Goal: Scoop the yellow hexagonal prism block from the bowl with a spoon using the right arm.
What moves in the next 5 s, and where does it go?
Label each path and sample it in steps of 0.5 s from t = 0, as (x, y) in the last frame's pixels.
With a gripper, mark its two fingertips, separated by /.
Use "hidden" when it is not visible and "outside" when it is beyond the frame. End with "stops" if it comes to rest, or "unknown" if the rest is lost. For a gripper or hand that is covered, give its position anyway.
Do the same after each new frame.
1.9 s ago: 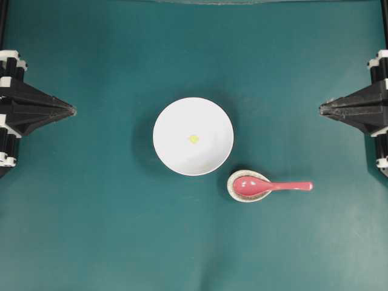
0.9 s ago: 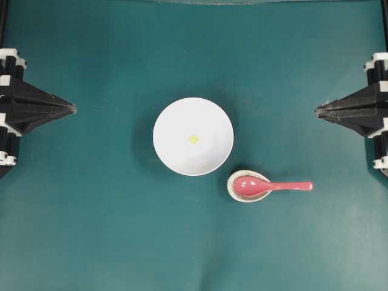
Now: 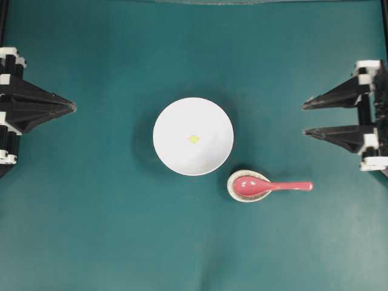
robot's right gripper: (313, 141)/(310, 96) (283, 153)/(281, 117) (288, 173)/(284, 139) (293, 190)/(286, 157) (285, 195)/(281, 163) (286, 199)/(283, 167) (282, 201)/(279, 169) (282, 201)/(279, 170) (282, 201)/(278, 170) (282, 199)/(279, 171) (281, 196)/(278, 175)

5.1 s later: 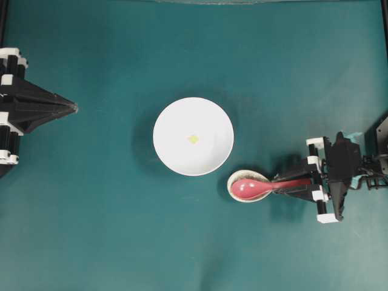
red spoon: (269, 187) (269, 185) (256, 170) (241, 144) (221, 141) (222, 136) (223, 131) (217, 137) (204, 139) (196, 137) (194, 134)
yellow hexagonal block: (193, 139) (193, 139) (193, 139) (193, 139) (193, 139) (193, 139) (193, 139) (190, 139) (178, 138) (173, 133) hidden
robot's right gripper: (280, 196)/(278, 175) (283, 195)/(279, 171) (268, 183)/(265, 158) (253, 151)/(253, 128) (234, 148)/(236, 127) (229, 146)/(232, 125) (234, 140)/(238, 120) (228, 145)/(232, 125) (210, 145)/(214, 125) (202, 143)/(206, 122) (197, 141)/(201, 121)

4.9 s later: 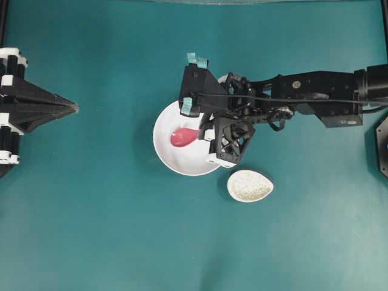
red spoon: (193, 135) (195, 131) (207, 129) (218, 131) (217, 134) (209, 135) (198, 137) (186, 135) (184, 135) (188, 134) (199, 130)
yellow hexagonal block: hidden (193, 139) (193, 139) (193, 139) (192, 139) (184, 139) (172, 139) (168, 135) (166, 134) (169, 132) (176, 129)
robot's right gripper: (198, 142)/(202, 121) (201, 139)/(205, 117) (217, 138)/(223, 118) (228, 141)/(235, 120) (228, 144)/(235, 124) (219, 145)/(225, 126) (205, 145)/(211, 126) (194, 143)/(200, 123) (191, 142)/(197, 122) (194, 141)/(200, 122) (204, 138)/(210, 118)

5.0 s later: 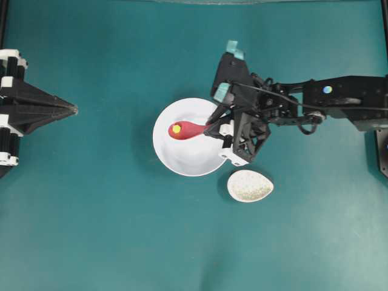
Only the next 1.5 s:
red spoon: (199, 130) (202, 126) (206, 123) (208, 121)
robot's right gripper: (204, 138)/(210, 118) (216, 132)/(220, 111) stops

